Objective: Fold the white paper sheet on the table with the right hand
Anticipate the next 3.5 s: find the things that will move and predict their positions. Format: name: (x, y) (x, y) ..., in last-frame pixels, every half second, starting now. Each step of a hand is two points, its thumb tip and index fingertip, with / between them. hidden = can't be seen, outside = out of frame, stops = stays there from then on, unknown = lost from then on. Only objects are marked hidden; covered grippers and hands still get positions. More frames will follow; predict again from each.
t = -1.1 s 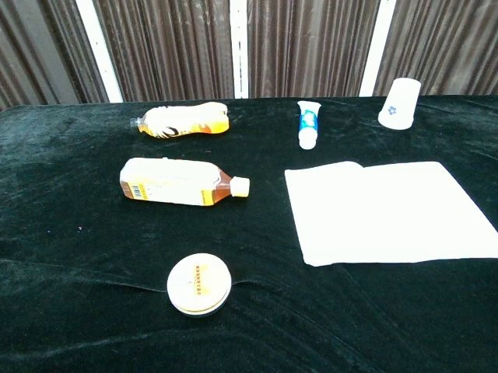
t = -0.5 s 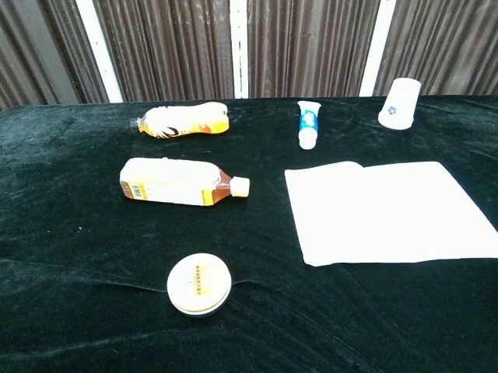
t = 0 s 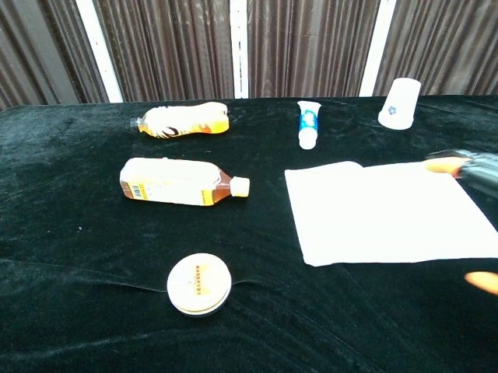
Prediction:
white paper booklet: (387, 212) (387, 212) (387, 212) (388, 211) (392, 203) (409, 187) (435, 182) (447, 185)
white robot hand with orange fingertips: (467, 277)/(426, 164) (386, 275)/(359, 180) (365, 273)/(347, 190) (354, 269)/(340, 189) (354, 239)/(342, 170) (390, 204)/(375, 133) (459, 202)/(443, 109) (496, 198)/(482, 103)

